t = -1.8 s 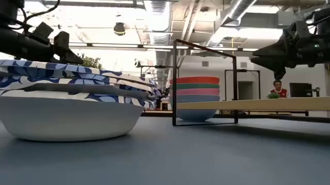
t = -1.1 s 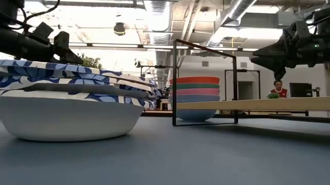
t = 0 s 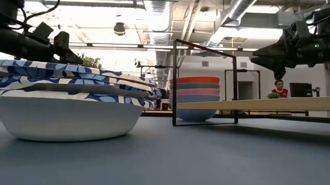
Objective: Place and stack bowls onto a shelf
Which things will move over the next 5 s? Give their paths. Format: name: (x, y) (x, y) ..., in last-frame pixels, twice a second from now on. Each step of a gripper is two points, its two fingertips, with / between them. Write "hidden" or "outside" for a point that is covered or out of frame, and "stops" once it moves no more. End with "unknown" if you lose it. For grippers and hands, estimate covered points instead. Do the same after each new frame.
robot's left gripper: (75, 65)/(83, 60) (75, 65)/(83, 60) (75, 65)/(83, 61) (75, 65)/(83, 60) (78, 66)/(85, 58) (79, 66)/(86, 57) (82, 66)/(88, 54) (90, 39)/(87, 20) (86, 12)/outside outside outside

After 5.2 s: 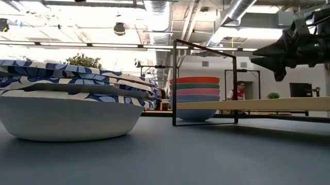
robot's left gripper: outside outside outside outside outside outside outside (125, 0)/outside (123, 6)/outside stops
robot's right gripper: (254, 54)/(252, 62) (253, 54)/(252, 63) (253, 47)/(252, 58) (253, 50)/(253, 60) outside/(267, 1) (245, 9)/(247, 18) (224, 32)/(228, 39) (219, 40)/(223, 47) (213, 45)/(217, 50) (208, 69)/(213, 73) (206, 83)/(212, 85)

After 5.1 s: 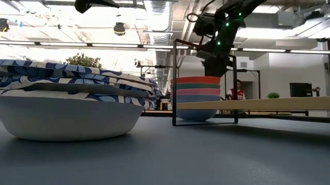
orange bowl: (195, 90) (199, 90) (199, 72) (214, 18) (233, 1) hidden hidden hidden hidden hidden hidden
robot's left gripper: (123, 7)/outside (122, 8)/outside (122, 8)/outside (121, 10)/outside (118, 13)/outside (117, 13)/outside outside outside outside outside outside
robot's right gripper: (205, 81)/(211, 82) (208, 85)/(209, 85) (204, 67)/(204, 68) (218, 20)/(219, 20) outside outside outside outside outside outside outside

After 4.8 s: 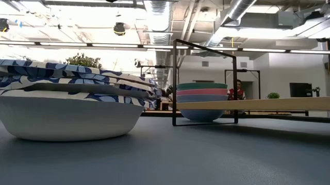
green bowl: (202, 96) (202, 96) (202, 96) (202, 96) (202, 96) (202, 96) (202, 96) (199, 95) (189, 92) (192, 78) (186, 48)
robot's left gripper: outside outside (151, 14)/outside (166, 46)/(167, 38) (175, 64)/(174, 64) (186, 78)/(181, 81) (183, 86)/(178, 90) (181, 91)/(178, 94) (179, 92)/(179, 93) (183, 79)/(183, 79) (181, 45)/(181, 45)

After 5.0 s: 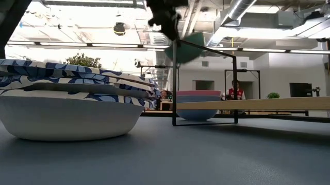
green bowl: (186, 48) (202, 27) (218, 5) (249, 27) (248, 56) (237, 72) (237, 78) stops
robot's left gripper: (181, 45)/(181, 45) outside outside (244, 10)/(244, 10) (232, 56)/(232, 56) (218, 70)/(218, 70) (220, 68)/(217, 69) (230, 44)/(226, 45) outside outside outside

